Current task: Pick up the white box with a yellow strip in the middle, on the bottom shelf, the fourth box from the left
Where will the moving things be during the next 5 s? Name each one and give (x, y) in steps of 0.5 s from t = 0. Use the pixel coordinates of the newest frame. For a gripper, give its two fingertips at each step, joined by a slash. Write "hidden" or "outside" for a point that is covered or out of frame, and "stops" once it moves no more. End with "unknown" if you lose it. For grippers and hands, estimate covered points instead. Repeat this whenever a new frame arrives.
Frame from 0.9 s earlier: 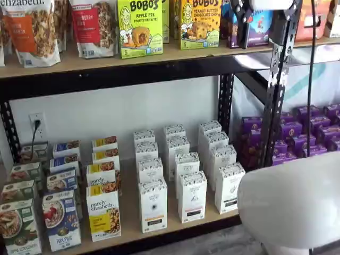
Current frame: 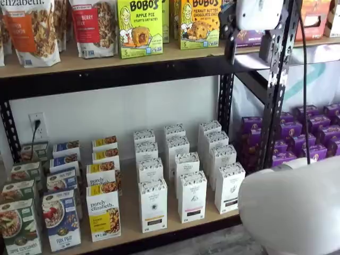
gripper: (230, 59)/(262, 57) (220, 86)/(250, 80) (205, 103)/(233, 96) (190, 116)/(217, 111) (183, 127)/(207, 122) (175, 141)/(198, 137) (164, 155)/(187, 151) (160, 167)/(182, 162) (156, 174)/(178, 169) (154, 183)/(175, 179) (151, 187)/(171, 182)

